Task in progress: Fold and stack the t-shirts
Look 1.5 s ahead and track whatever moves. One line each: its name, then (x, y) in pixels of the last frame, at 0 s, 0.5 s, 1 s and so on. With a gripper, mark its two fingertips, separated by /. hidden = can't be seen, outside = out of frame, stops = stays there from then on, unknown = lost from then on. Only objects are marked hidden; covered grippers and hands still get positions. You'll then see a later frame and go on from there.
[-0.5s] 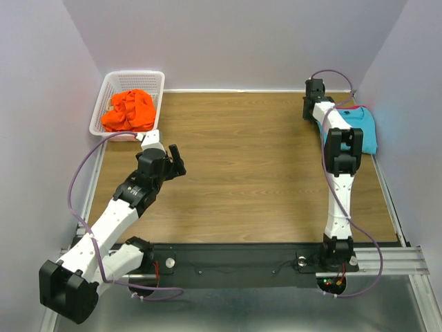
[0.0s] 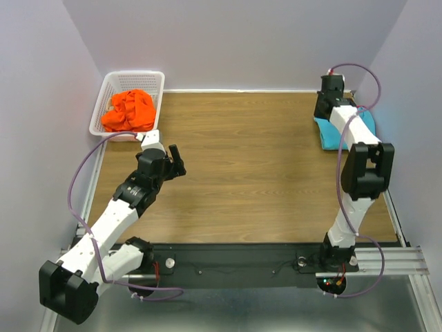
robot's left gripper: (161, 166)/(182, 161) (157, 168)/(178, 163) (145, 160)/(167, 154) (108, 161)/(133, 150)
robot's right gripper: (323, 115)/(325, 115) (324, 147)/(325, 147) (336, 119)/(349, 124) (380, 159)/(405, 176)

